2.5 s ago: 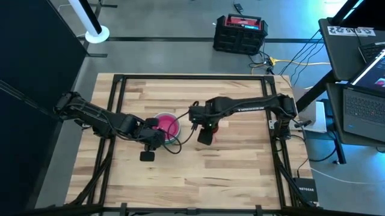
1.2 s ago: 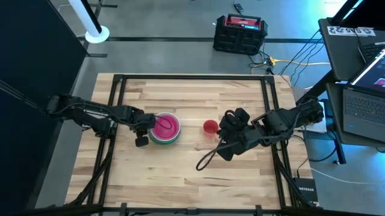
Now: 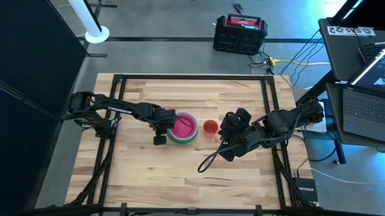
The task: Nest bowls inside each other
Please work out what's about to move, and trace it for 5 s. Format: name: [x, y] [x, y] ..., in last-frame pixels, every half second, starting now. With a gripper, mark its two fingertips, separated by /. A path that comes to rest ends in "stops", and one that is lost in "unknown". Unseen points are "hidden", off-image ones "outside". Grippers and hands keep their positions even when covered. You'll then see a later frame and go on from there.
robot's left gripper: [165, 133]/[165, 133] [167, 134]/[167, 134] [162, 129]/[162, 129] [162, 127]/[162, 127] [159, 126]/[159, 126] [153, 117]/[153, 117] [152, 112]/[152, 112] stops
robot's right gripper: [219, 132]/[219, 132] [238, 127]/[238, 127] [248, 142]/[248, 142] [233, 112]/[234, 112] [258, 80]/[258, 80] [272, 85]/[272, 85] [253, 102]/[253, 102] [264, 94]/[264, 94] [250, 104]/[250, 104] [243, 110]/[243, 110] [237, 112]/[237, 112]

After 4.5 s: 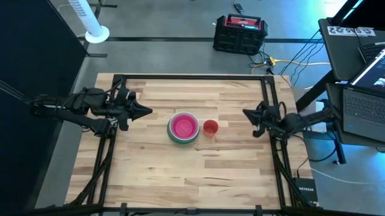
robot's left gripper: [152, 110]/[152, 110] [152, 111]/[152, 111] [151, 111]/[151, 111] [151, 112]/[151, 112] [151, 112]/[151, 112] [151, 108]/[151, 108] [150, 117]/[150, 117] [145, 122]/[145, 122] [147, 120]/[147, 120] [149, 122]/[149, 122] [149, 124]/[149, 124]
robot's right gripper: [243, 110]/[243, 110] [237, 112]/[237, 112] [246, 102]/[246, 102] [241, 107]/[241, 107] [238, 115]/[238, 115] stops

